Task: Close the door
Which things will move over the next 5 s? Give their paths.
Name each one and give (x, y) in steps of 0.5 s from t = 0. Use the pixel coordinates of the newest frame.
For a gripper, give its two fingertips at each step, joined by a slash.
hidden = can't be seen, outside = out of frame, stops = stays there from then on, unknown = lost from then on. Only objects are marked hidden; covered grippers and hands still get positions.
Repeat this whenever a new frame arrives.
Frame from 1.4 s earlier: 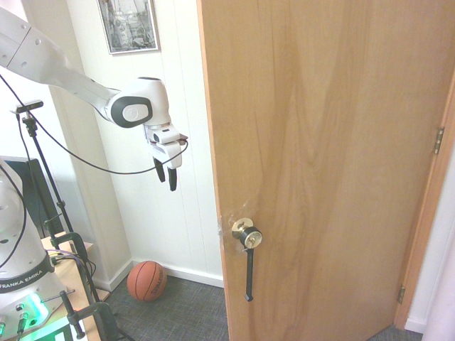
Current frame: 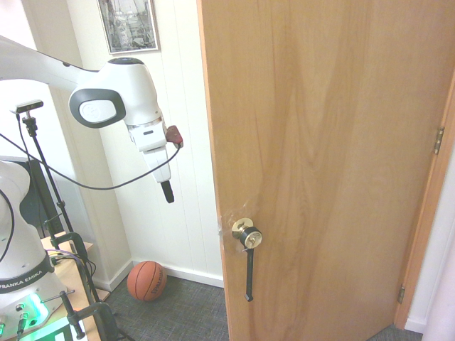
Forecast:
wooden door: (322, 163) (322, 163) (322, 163) (322, 163) (322, 163) (322, 163) (321, 163) (318, 160) (320, 150) (322, 147) (322, 147)
gripper: (171, 200)/(167, 185) (173, 220)/(172, 199) (196, 239)/(198, 210) (240, 219)/(236, 186) (259, 199)/(250, 173) (256, 189)/(252, 176) (242, 173)/(241, 170) (226, 153)/(226, 153) (204, 123)/(204, 123) (213, 113)/(213, 113) (196, 127)/(196, 127)

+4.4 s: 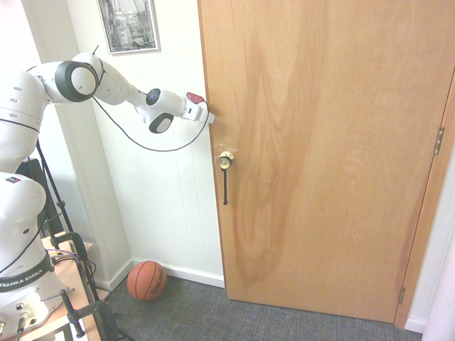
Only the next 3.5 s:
gripper: (213, 118)/(213, 118) (202, 124)/(202, 124) (194, 118)/(194, 118) (193, 107)/(193, 107) (220, 98)/(220, 98) (229, 124)/(229, 124) (231, 123)/(231, 123) (218, 126)/(218, 126)

